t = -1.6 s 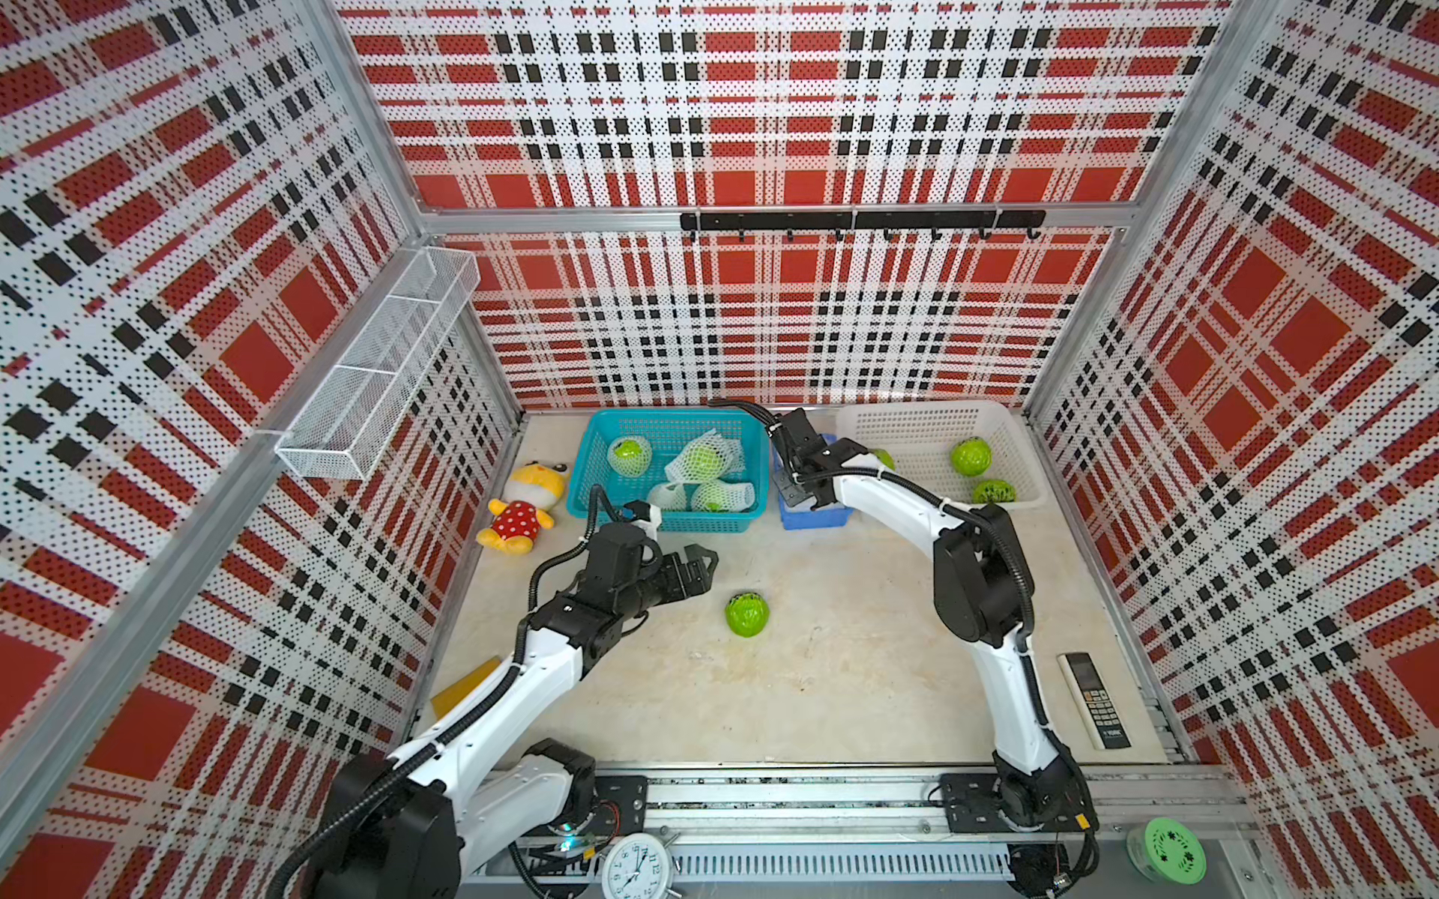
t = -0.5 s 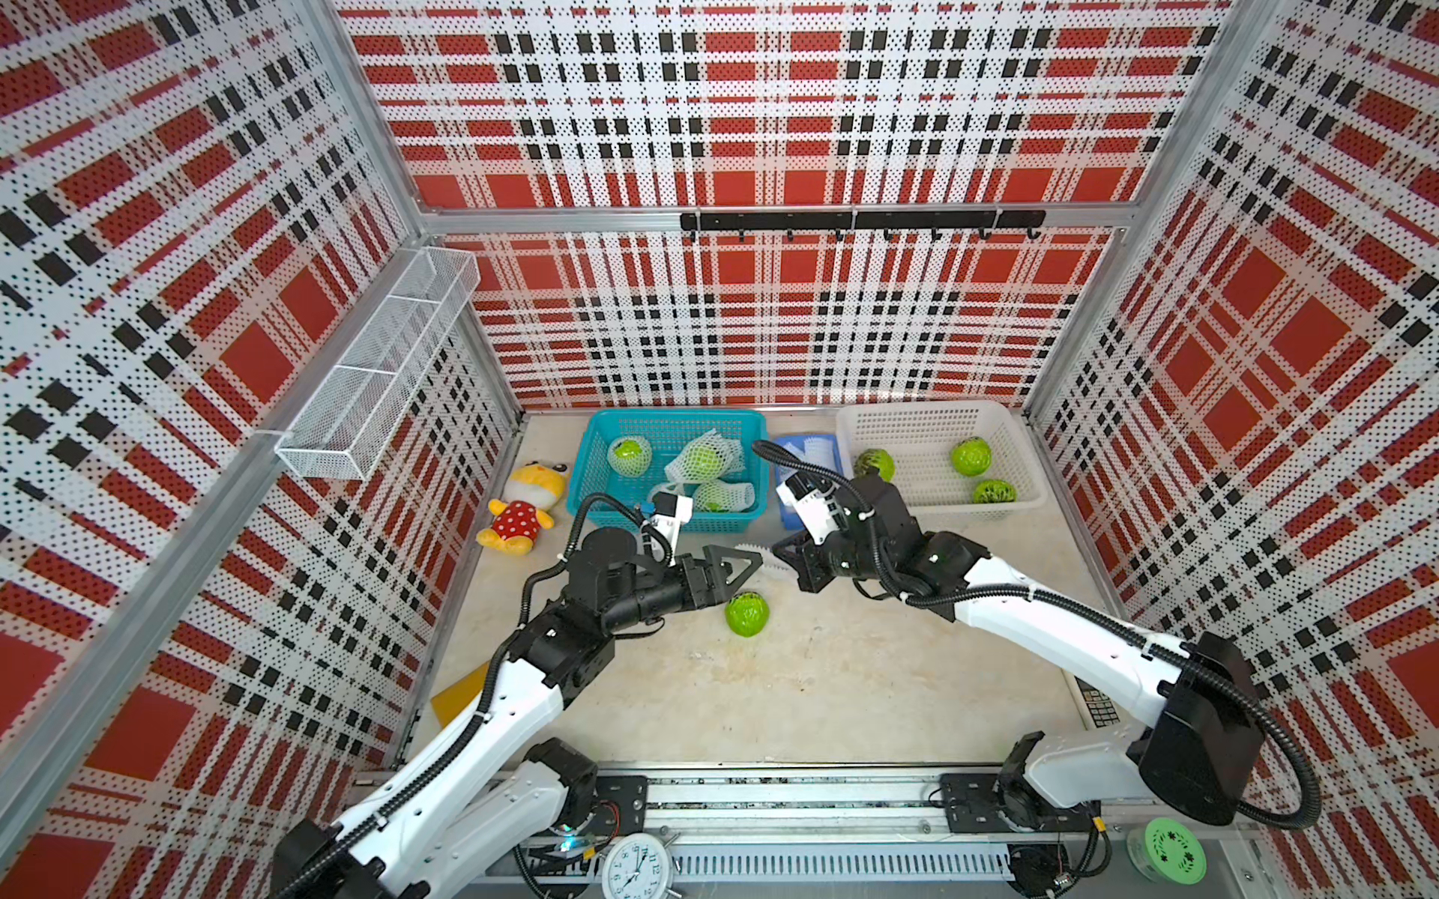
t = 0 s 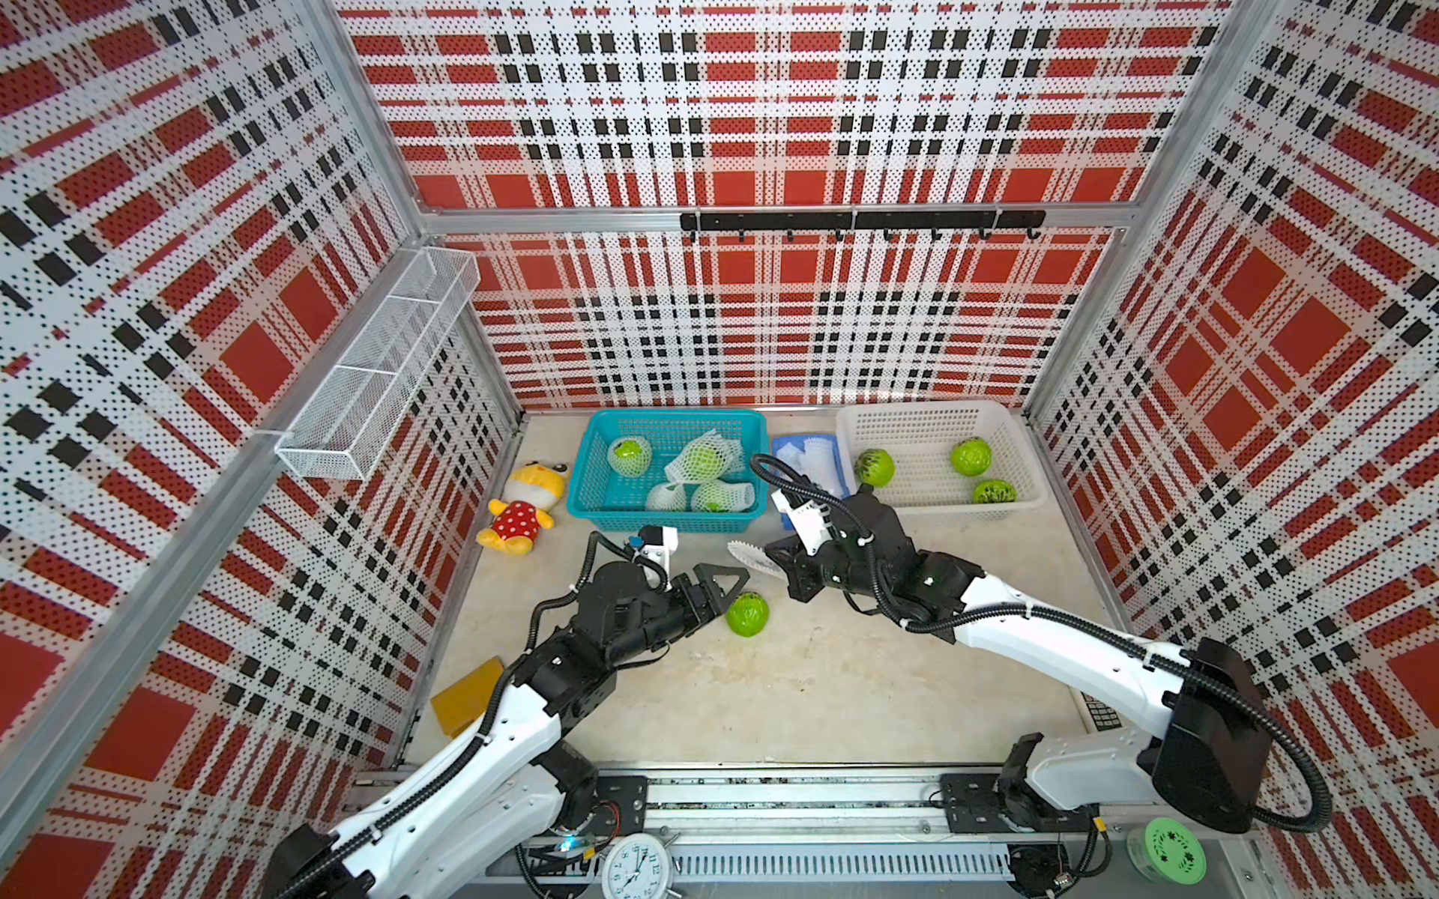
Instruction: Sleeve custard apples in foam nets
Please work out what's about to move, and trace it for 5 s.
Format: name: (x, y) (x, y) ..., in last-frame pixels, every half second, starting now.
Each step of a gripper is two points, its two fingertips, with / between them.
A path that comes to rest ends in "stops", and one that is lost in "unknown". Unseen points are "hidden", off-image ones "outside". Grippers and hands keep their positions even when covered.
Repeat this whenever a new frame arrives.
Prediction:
white foam net: (755, 557) (753, 560) (750, 563) (746, 566) (741, 570) (740, 571) (742, 574) (744, 597) stops
robot's right gripper: (765, 551)/(766, 551) (758, 556)/(759, 556) (756, 559)/(757, 558) (755, 561)/(755, 561) (755, 559)/(756, 558) (752, 563)/(753, 562) (759, 561)/(772, 551) (802, 626)/(810, 595) (760, 633)/(763, 603) (746, 605)/(747, 601) (748, 623)/(756, 579)

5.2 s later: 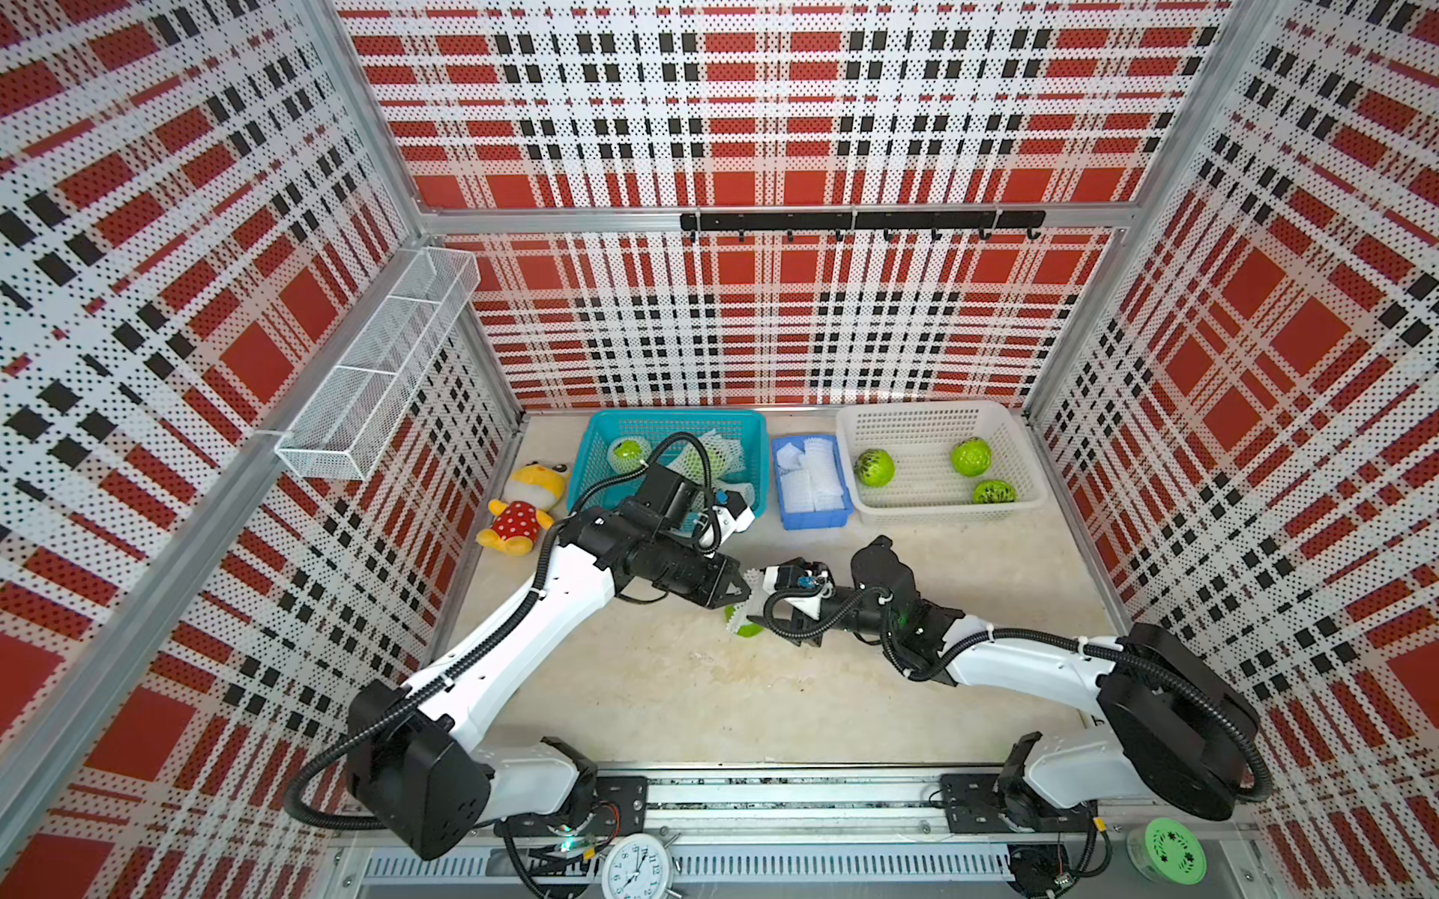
white foam net: (749, 598) (746, 595) (744, 593) (745, 592) (743, 589) (735, 584) (735, 575) (738, 570) (750, 565) (766, 565) (755, 575)
robot's left gripper: (748, 596)/(750, 596) (740, 588)/(741, 588) (734, 581)/(735, 581) (734, 581)/(736, 581) (736, 583)/(738, 584) (725, 577)/(727, 577) (726, 576)/(728, 576) (725, 578)/(727, 578) (683, 559)/(711, 563) (711, 576)/(740, 595) (739, 570)/(761, 588)
robot's right gripper: (748, 618)/(757, 576) (748, 610)/(755, 580) (749, 610)/(755, 582) (748, 612)/(758, 574) (750, 613)/(762, 573) (739, 634)/(751, 592) (732, 612)/(742, 590) (738, 594)/(739, 593) (779, 563)/(780, 562) (780, 580)/(780, 579) (775, 583)/(775, 582)

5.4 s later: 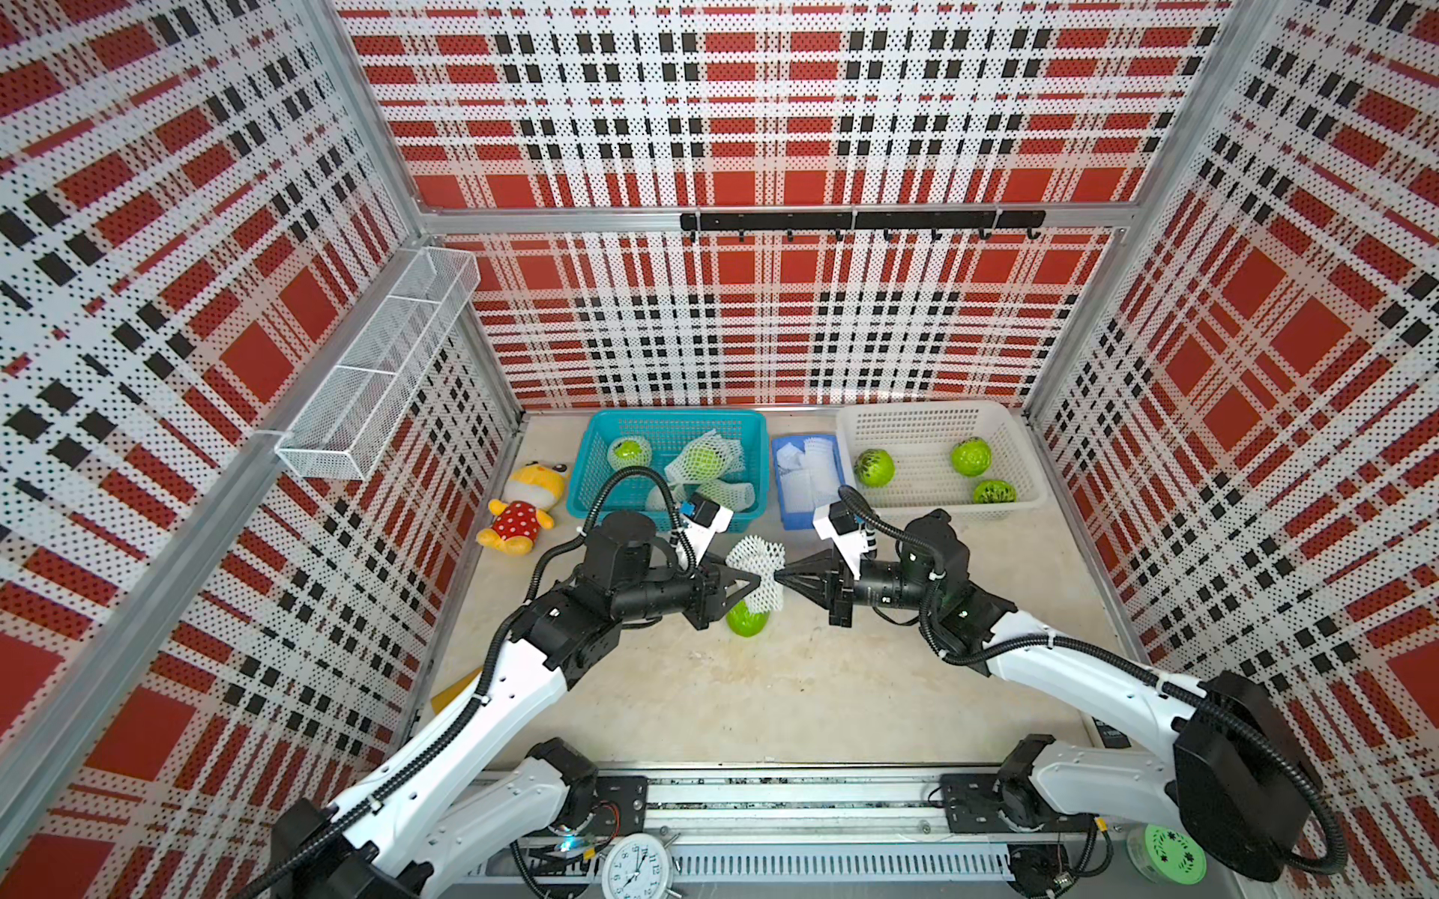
white foam net: (755, 573) (752, 575) (744, 586) (739, 582) (736, 574) (740, 580) (744, 591) stops
robot's left gripper: (749, 573)/(760, 583) (738, 579)/(758, 594) (728, 591)/(742, 598) (717, 585)/(732, 591) (712, 586)/(732, 592) (713, 589)/(736, 595) (713, 596)/(740, 605) (709, 615)/(744, 625) (725, 609)/(743, 615) stops
robot's right gripper: (776, 575)/(776, 574) (769, 575)/(769, 574) (760, 584)/(761, 584) (755, 581)/(755, 580) (753, 578)/(753, 577) (756, 582)/(756, 581) (758, 597)/(758, 596) stops

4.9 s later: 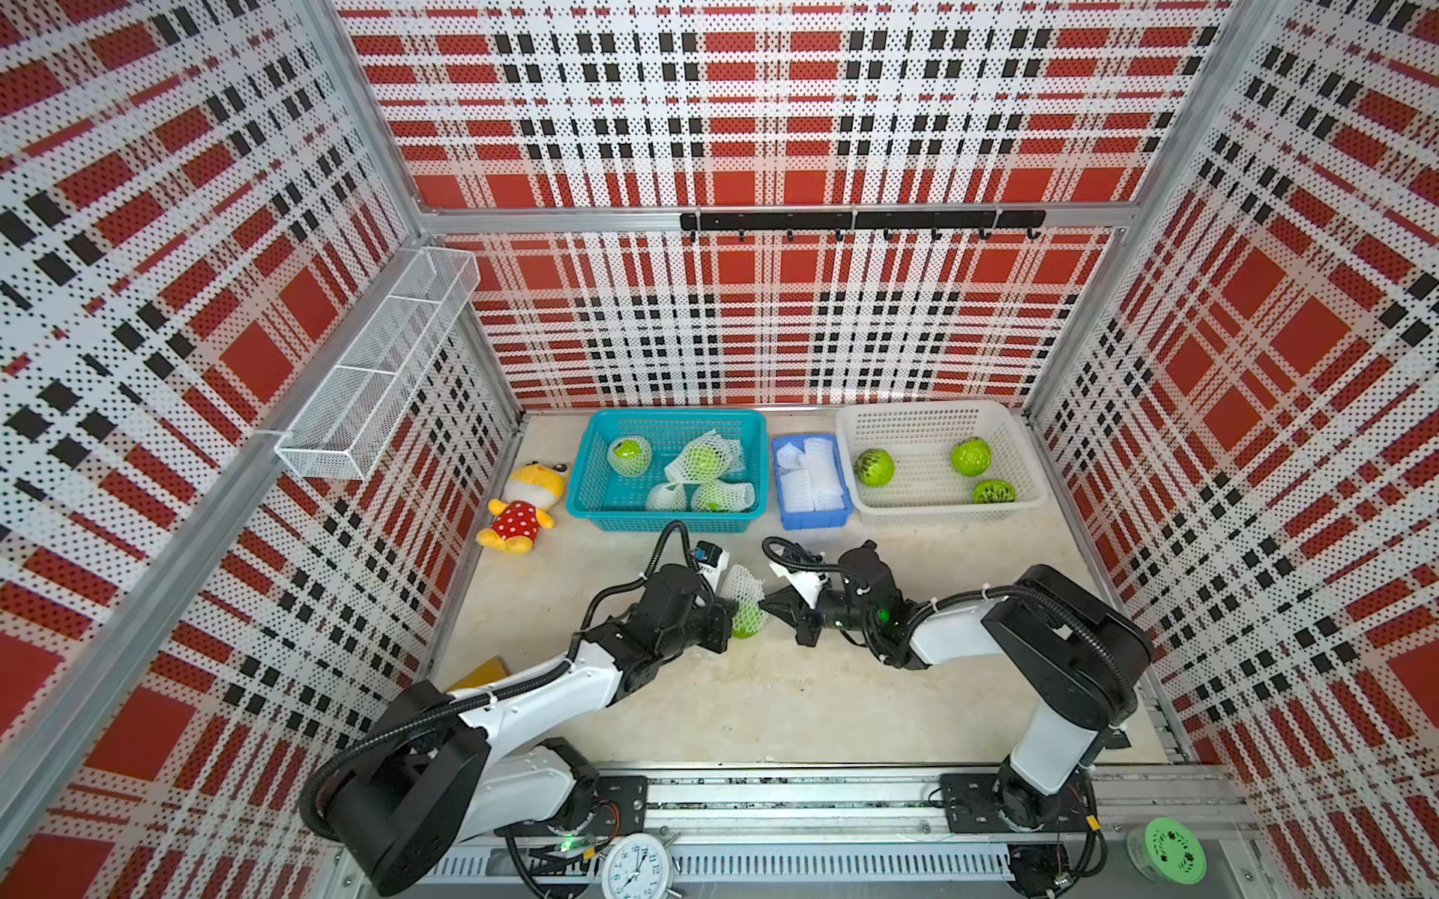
robot's left gripper: (736, 607)/(737, 607) (722, 611)/(743, 618) (720, 619)/(742, 626) (716, 630)/(737, 636) (706, 611)/(731, 618) (703, 606)/(722, 612) (698, 606)/(742, 621) (701, 605)/(745, 622) (712, 600)/(750, 616) (721, 596)/(757, 611) (729, 595)/(764, 612)
robot's right gripper: (759, 606)/(760, 605) (762, 609)/(762, 608) (759, 614)/(759, 613) (762, 618)/(762, 617) (762, 618)/(762, 617) (758, 614)/(759, 614) (753, 610)/(754, 609) (750, 608)/(750, 607) (750, 609)/(750, 608) (759, 593)/(767, 579) (777, 556)/(788, 545)

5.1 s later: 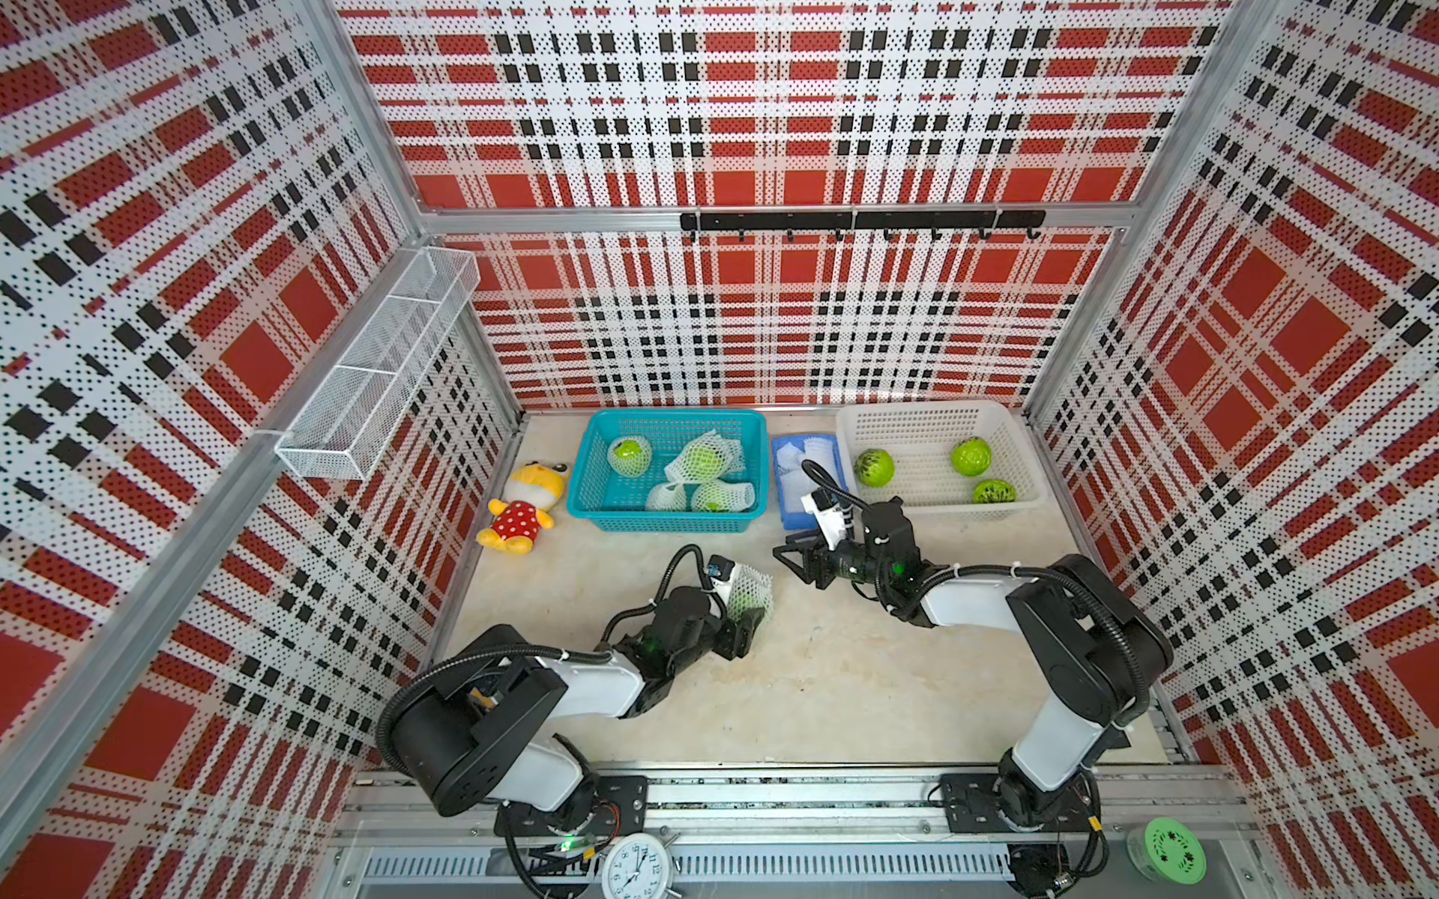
robot's left gripper: (729, 597)/(763, 614) (728, 606)/(763, 625) (726, 613)/(760, 633) (726, 613)/(760, 633) (726, 613)/(759, 633) (729, 615)/(757, 631) (731, 617)/(755, 632) (735, 621)/(749, 628) (738, 623)/(744, 626) (718, 614)/(758, 636) (686, 579)/(741, 607)
robot's right gripper: (775, 552)/(787, 541) (761, 569)/(775, 561) (753, 586)/(764, 578) (752, 590)/(763, 582) (754, 582)/(756, 581) (759, 585)/(760, 585) (763, 588)/(763, 588) (764, 599)/(764, 599) (778, 596)/(782, 595) (806, 534)/(830, 516) (795, 558)/(829, 523)

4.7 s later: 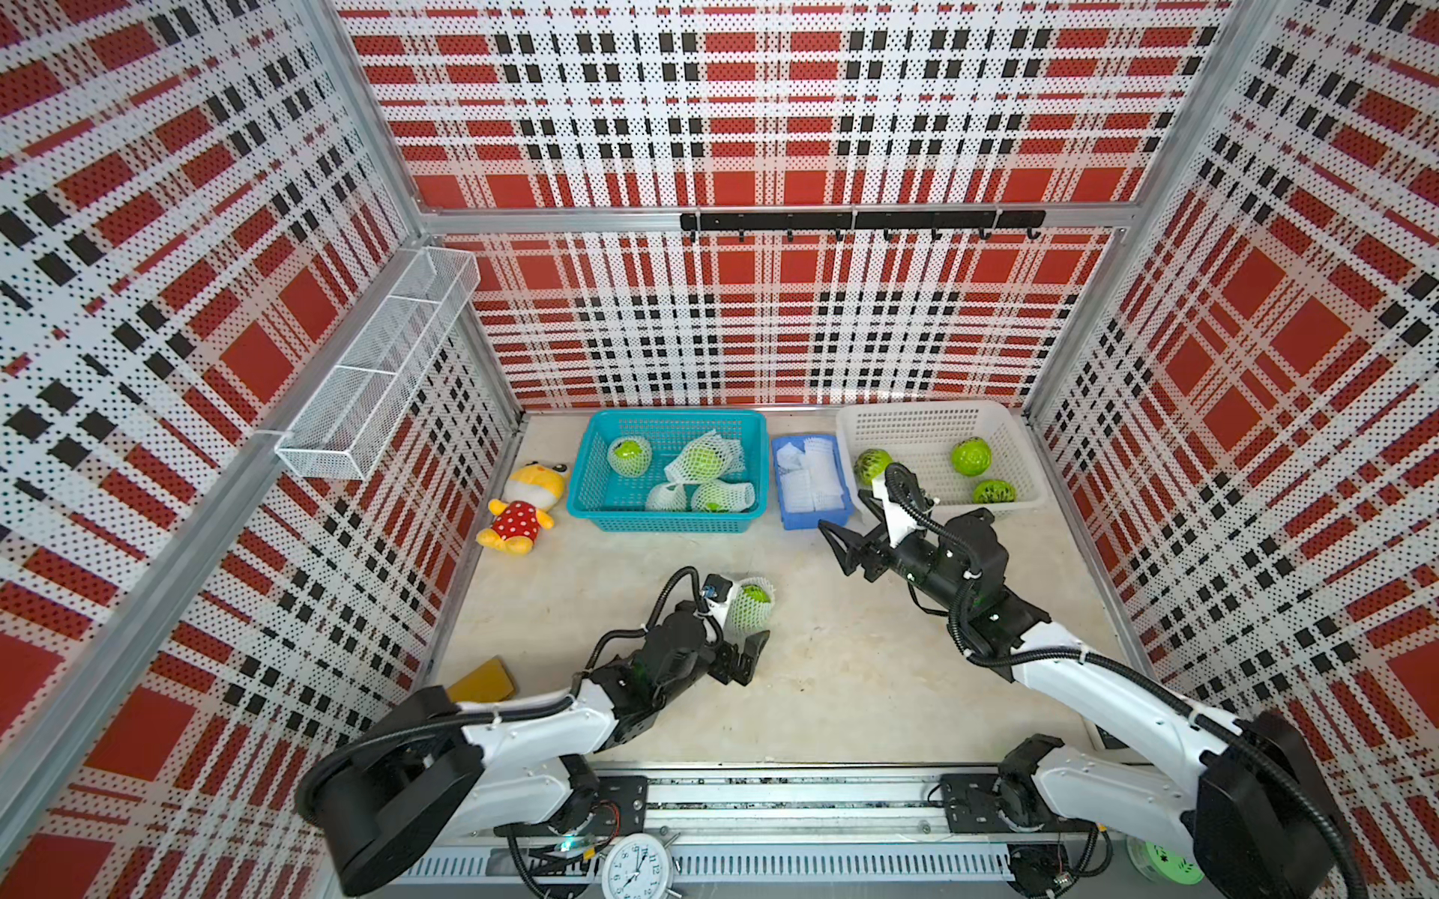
green custard apple: (753, 600) (749, 602) (742, 602) (740, 602) (740, 605) (742, 578) (717, 498) (694, 484) (676, 487) stops
white foam net: (749, 609) (747, 605) (740, 605) (740, 602) (740, 605) (740, 578) (715, 498) (690, 481) (673, 485) stops
robot's left gripper: (719, 607)/(767, 635) (651, 558)/(712, 579) (645, 559)/(706, 578) (646, 559)/(706, 578) (645, 559)/(705, 578) (627, 545)/(690, 563) (591, 502)/(663, 518) (577, 494)/(650, 506) stops
robot's right gripper: (819, 524)/(856, 496) (756, 606)/(786, 564) (724, 597)/(753, 561) (719, 609)/(742, 580) (719, 615)/(744, 584) (724, 603)/(747, 577) (695, 487)/(723, 461) (669, 491)/(695, 468) (652, 490)/(677, 468) (637, 506)/(664, 477) (647, 501)/(677, 468)

